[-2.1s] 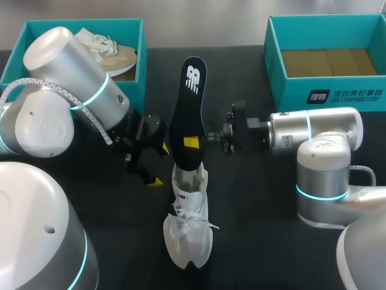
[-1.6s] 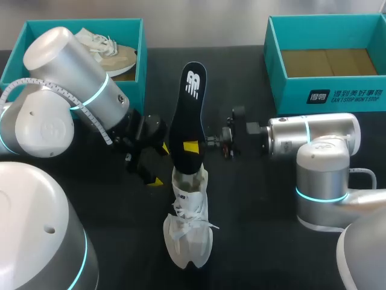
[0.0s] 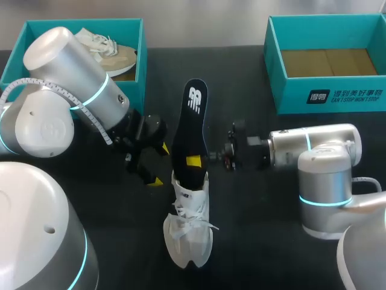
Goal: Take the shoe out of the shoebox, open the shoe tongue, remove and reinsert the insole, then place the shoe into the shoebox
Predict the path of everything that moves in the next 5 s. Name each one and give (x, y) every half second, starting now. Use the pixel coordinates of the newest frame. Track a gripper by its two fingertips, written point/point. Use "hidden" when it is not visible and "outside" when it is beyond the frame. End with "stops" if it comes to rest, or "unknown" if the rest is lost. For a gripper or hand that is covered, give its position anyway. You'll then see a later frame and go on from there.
black insole: (191, 137) (190, 144) (190, 151) (189, 158) (188, 158) (190, 156) (188, 156) (186, 156) (185, 156) (186, 160) (185, 162)
robot's right gripper: (184, 157)/(184, 157) (184, 164)/(184, 163) (183, 171)/(183, 171) (182, 181)/(182, 181) (181, 181)/(181, 181) (181, 180)/(182, 177) (179, 176)/(181, 172) (179, 169)/(181, 164) (181, 167)/(181, 166) (183, 178)/(183, 177) (181, 180)/(181, 179)

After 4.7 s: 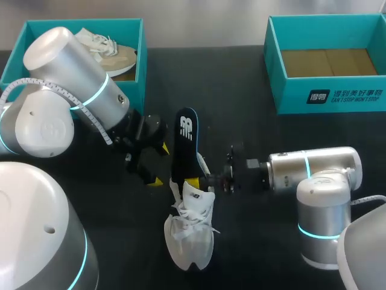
black insole: (186, 163) (185, 161) (185, 160) (185, 160) (184, 159) (185, 165) (186, 174) (187, 178) (188, 178) (188, 179) (189, 193)
robot's right gripper: (183, 180)/(183, 180) (180, 179)/(180, 176) (180, 174)/(181, 171) (179, 169)/(181, 165) (178, 159)/(178, 158) (180, 165)/(180, 165) (181, 176)/(181, 175) (179, 178)/(179, 176) (176, 166)/(178, 161) (177, 162)/(178, 161) (178, 178)/(178, 178)

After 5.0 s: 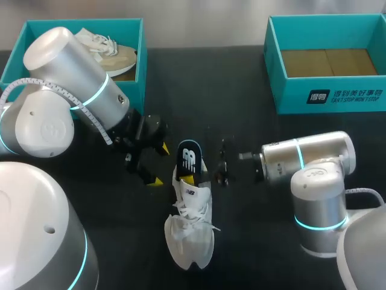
black insole: (189, 193) (188, 192) (189, 193) (189, 199) (189, 203) (190, 203) (191, 206) stops
robot's right gripper: (178, 178)/(178, 178) (175, 176)/(177, 172) (176, 164)/(177, 162) (176, 171)/(177, 171) (174, 176)/(175, 175) (174, 169)/(177, 166) (179, 167)/(179, 167) (177, 174)/(178, 173) (177, 167)/(180, 164) (180, 170)/(181, 170) (178, 171)/(181, 169)

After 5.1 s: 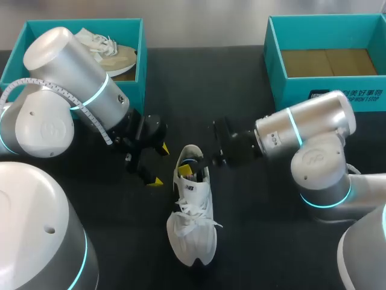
white sneaker: (192, 208) (200, 206) (204, 204) stops
black insole: (192, 207) (199, 205) (203, 204) stops
robot's left gripper: (164, 153)/(159, 180) (164, 153)/(159, 180) (164, 153)/(159, 180) (164, 153)/(159, 180) (157, 148)/(148, 174) (131, 125)/(116, 149) (106, 104)/(88, 126) (85, 84)/(66, 105) (67, 71)/(46, 92) stops
robot's right gripper: (177, 169)/(181, 165) (174, 166)/(183, 160) (177, 167)/(187, 161) (183, 161)/(195, 154) (183, 149)/(197, 142) (179, 134)/(197, 128) (175, 116)/(196, 110) (173, 111)/(194, 106) (177, 120)/(179, 119) (180, 122)/(180, 122) (184, 151)/(184, 151)

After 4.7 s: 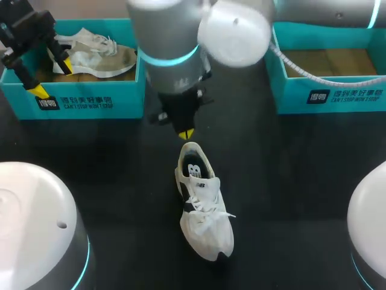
robot's right gripper: (183, 130)/(183, 130) (184, 157)/(184, 157) (194, 164)/(194, 164) (200, 167)/(200, 167) (199, 167)/(199, 167) (205, 173)/(205, 173) (203, 170)/(203, 170) (193, 174)/(193, 174) (194, 172)/(194, 172) (195, 158)/(195, 158) (196, 167)/(196, 167)

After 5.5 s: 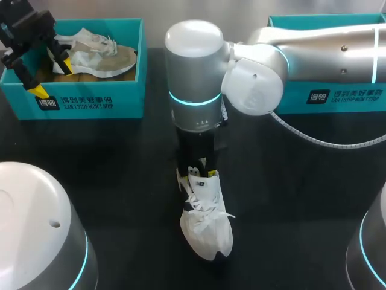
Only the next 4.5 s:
robot's right gripper: (186, 177)/(203, 173) (178, 182)/(210, 175) (178, 184)/(212, 178) (180, 188)/(214, 183) (184, 197)/(220, 192) (190, 199)/(218, 196) (199, 202)/(206, 201) (196, 185)/(202, 184) (195, 177)/(201, 175) (197, 184)/(206, 182)

